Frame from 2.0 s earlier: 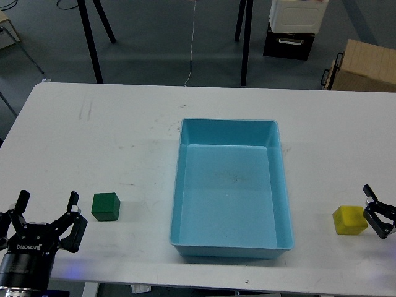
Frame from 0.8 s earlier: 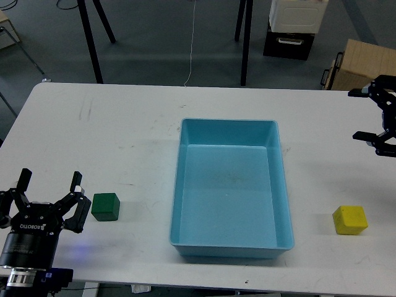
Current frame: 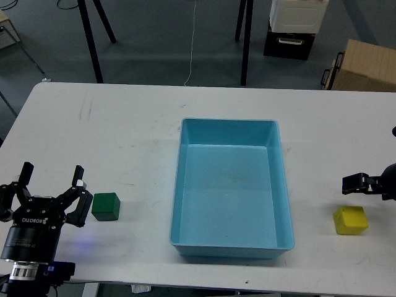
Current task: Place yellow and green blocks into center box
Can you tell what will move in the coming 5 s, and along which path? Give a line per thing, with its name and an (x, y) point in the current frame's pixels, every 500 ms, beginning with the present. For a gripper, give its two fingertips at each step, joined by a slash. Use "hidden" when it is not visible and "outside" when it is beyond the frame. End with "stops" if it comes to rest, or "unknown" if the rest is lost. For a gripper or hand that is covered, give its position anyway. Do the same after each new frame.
yellow block: (350, 220) (350, 220) (345, 219) (292, 156) (240, 192) (235, 201) stops
robot's left gripper: (35, 164)/(82, 168) (39, 166)/(85, 170) (46, 168)/(91, 174) (46, 169)/(91, 174) (46, 171)/(91, 176) (47, 169)/(92, 174) (51, 165)/(95, 170) (54, 162)/(99, 168) (39, 149)/(86, 154) outside/(28, 132) outside/(4, 110)
robot's right gripper: (344, 193)/(380, 199) (330, 215)/(364, 220) (337, 220)/(337, 220) (278, 157)/(278, 157) (221, 198)/(251, 192) (216, 180)/(248, 179) (219, 52)/(230, 91) (362, 3)/(321, 34) outside/(395, 118) outside/(393, 161) outside/(395, 162)

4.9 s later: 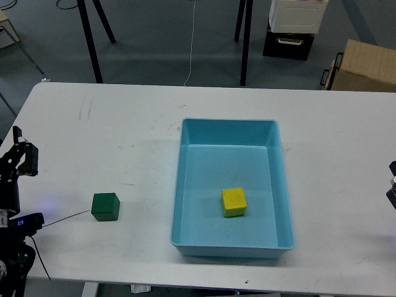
green block: (106, 207) (106, 207) (106, 207) (106, 207) (106, 207) (106, 207) (106, 207) (106, 207) (105, 207) (104, 202) (121, 169)
robot's left gripper: outside/(17, 127) outside/(31, 107) (12, 46)/(36, 92) (126, 104)/(105, 130) (122, 165)/(86, 162) (126, 179)/(92, 175) (130, 183)/(97, 182) (124, 194)/(92, 194) (113, 200)/(80, 200) (115, 207)/(101, 206) (107, 189)/(107, 189)
robot's right gripper: outside outside/(391, 164) outside/(376, 176) outside/(365, 185) outside/(364, 187) outside/(365, 189) stops

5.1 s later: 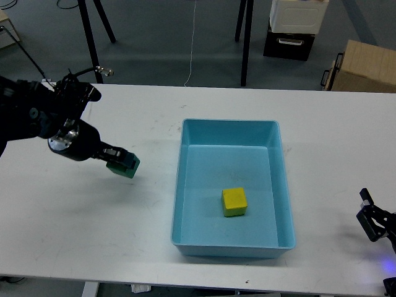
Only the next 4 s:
green block: (123, 163) (227, 159) (225, 172) (230, 184) (231, 198) stops
robot's left gripper: (117, 168)/(117, 168) (232, 159)/(232, 159) (225, 167)/(224, 166) (234, 181)/(220, 175) (244, 186)/(215, 176) (331, 78)/(295, 90) outside outside outside/(2, 108)
robot's right gripper: outside/(366, 190) outside/(370, 188) outside/(370, 190) outside/(369, 194) outside/(370, 194) outside/(373, 184) outside/(381, 154) outside/(378, 155) outside/(356, 134)

